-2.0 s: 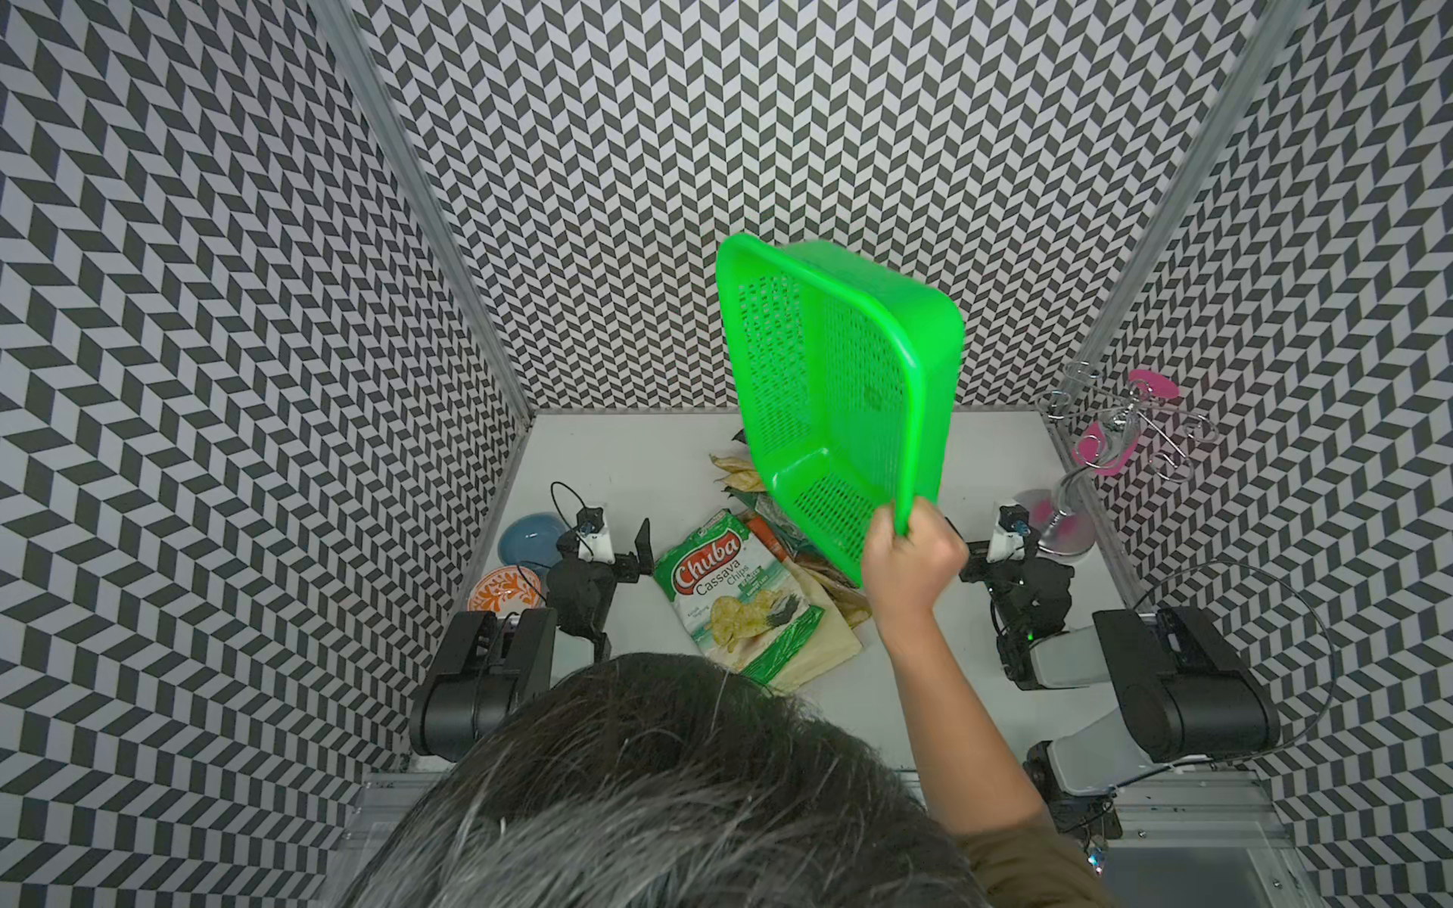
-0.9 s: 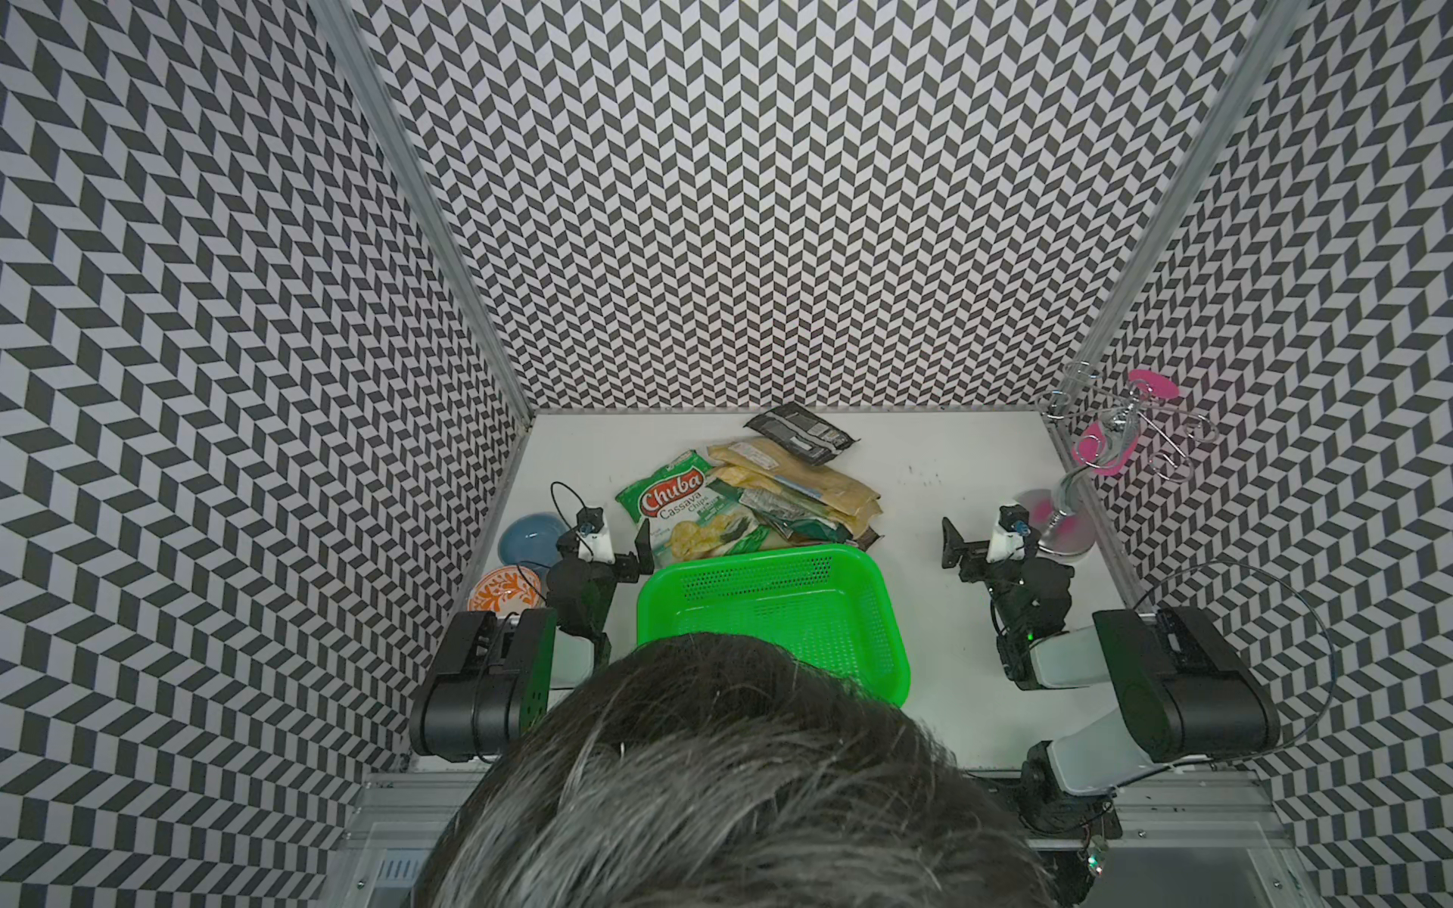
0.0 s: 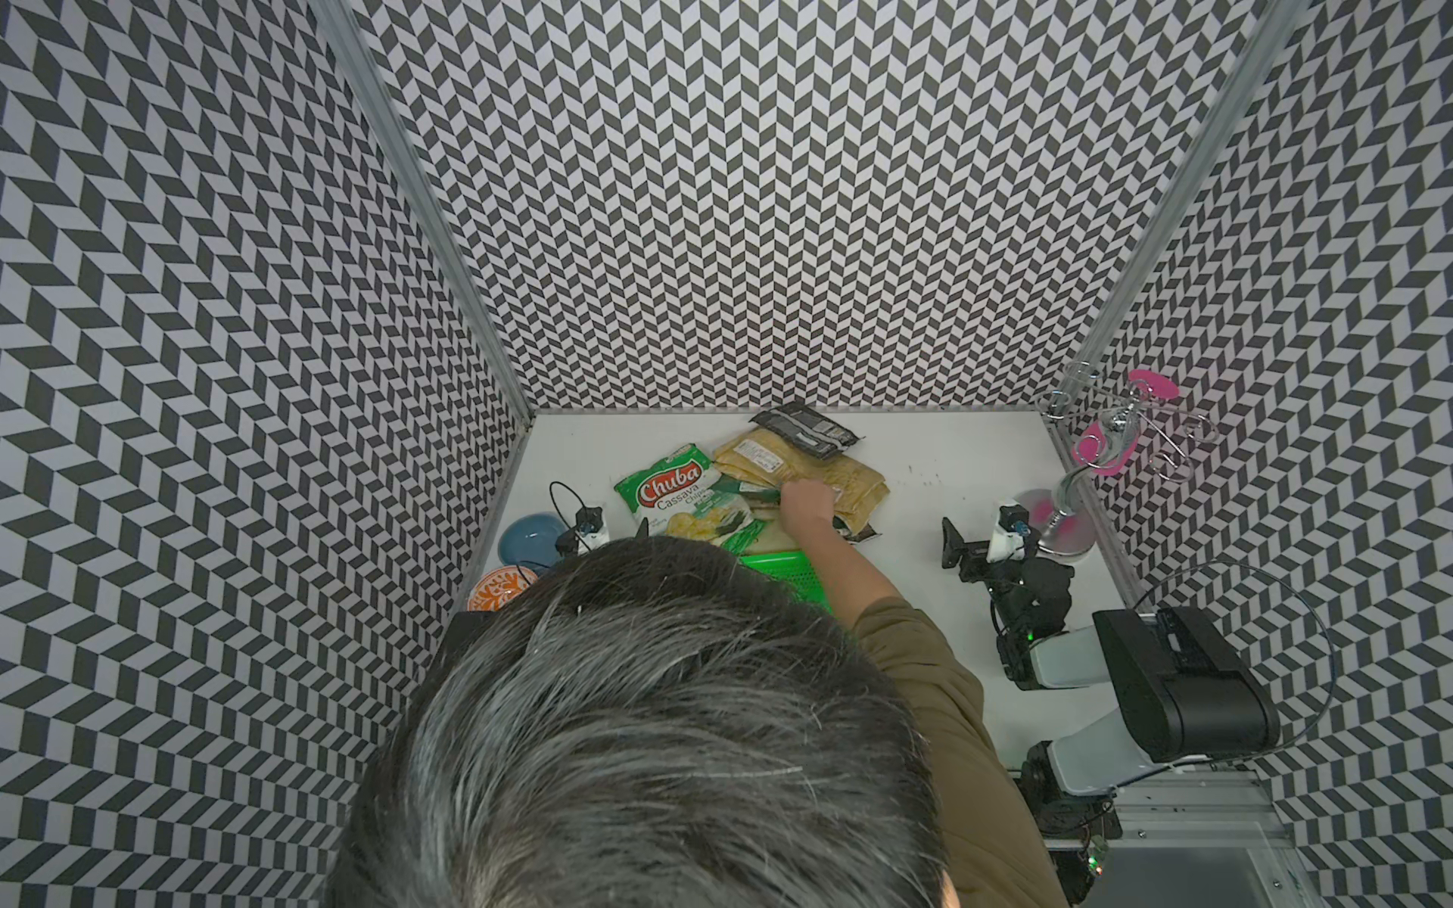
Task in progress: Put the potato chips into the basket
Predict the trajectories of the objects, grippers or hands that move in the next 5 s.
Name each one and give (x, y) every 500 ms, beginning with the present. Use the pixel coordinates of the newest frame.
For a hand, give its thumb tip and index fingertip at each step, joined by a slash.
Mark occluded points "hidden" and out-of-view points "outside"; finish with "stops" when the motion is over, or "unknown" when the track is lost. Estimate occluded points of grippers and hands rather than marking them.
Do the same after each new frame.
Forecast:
green and white Chuba bag: (692, 511) (692, 511) (692, 511) (692, 511) (692, 511) (685, 502) (665, 481) (645, 460) (633, 447) stops
cream and orange snack bag: (731, 508) (731, 508) (733, 513) (733, 513) (733, 513) (727, 508) (711, 496) (695, 484) (686, 477) stops
tan chips bag with red lettering: (799, 472) (795, 447) (813, 468) (813, 469) (813, 471) (811, 473) (805, 475) (800, 478) (775, 449) (726, 404) (706, 456)
yellow chips bag with green lettering: (801, 486) (835, 420) (874, 454) (877, 464) (879, 475) stops
brown Kettle chips bag: (813, 513) (842, 422) (913, 477) (906, 508) (899, 540) (895, 560) stops
dark green REAL chips bag: (797, 504) (849, 415) (913, 443) (914, 457) (914, 471) stops
black Krax snack bag: (804, 431) hidden (851, 402) stops
hand on the right: (783, 490)/(795, 479) (872, 440)/(890, 429) (851, 497)/(899, 474) (837, 498)/(880, 474) (823, 499)/(861, 473) (814, 498)/(850, 472) (812, 494)/(852, 470) (810, 490)/(855, 469) (786, 454)/(824, 437) (752, 403)/(773, 391) (800, 469)/(825, 444)

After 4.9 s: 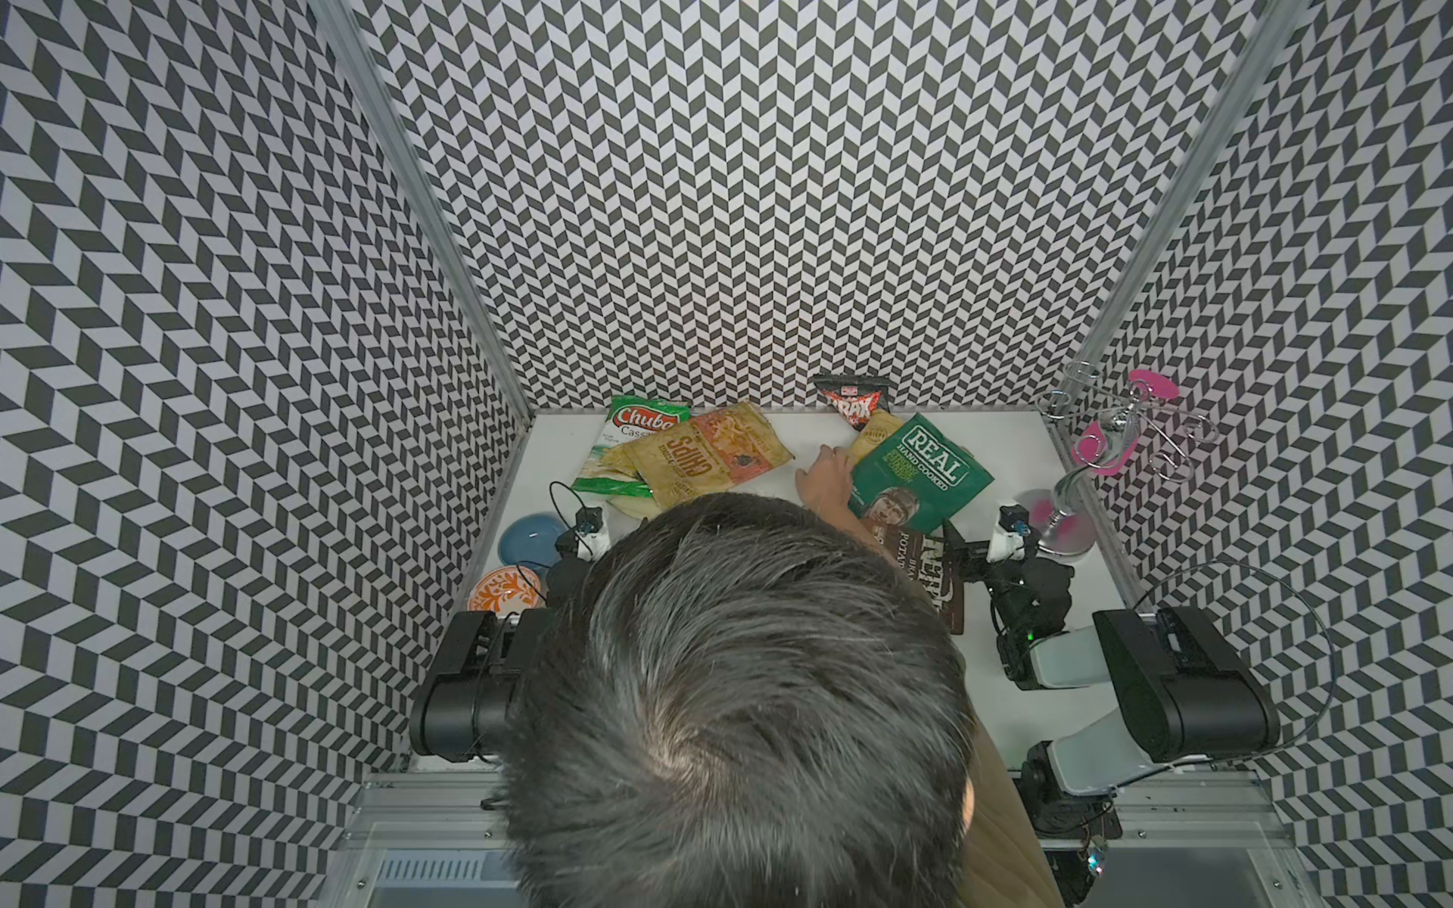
brown Kettle chips bag: (897, 570) (897, 570) (897, 570) (897, 570) (888, 565) (849, 529) (788, 454) stops
dark green REAL chips bag: (910, 481) (910, 481) (910, 481) (910, 481) (910, 480) (910, 479) (910, 479) (926, 523) (942, 566) (952, 593) (953, 595)
black Krax snack bag: (851, 402) (841, 407) (830, 412) (807, 414) (770, 452) (753, 514) stops
hand on the right: (799, 472)/(824, 447) (803, 456)/(829, 431) (806, 441)/(833, 414) (800, 426)/(824, 400) (814, 455)/(830, 435) (853, 504)/(868, 487) (851, 486)/(876, 468) (856, 529)/(883, 512) (860, 573)/(890, 557) (869, 626)/(901, 611) (881, 679)/(915, 665)

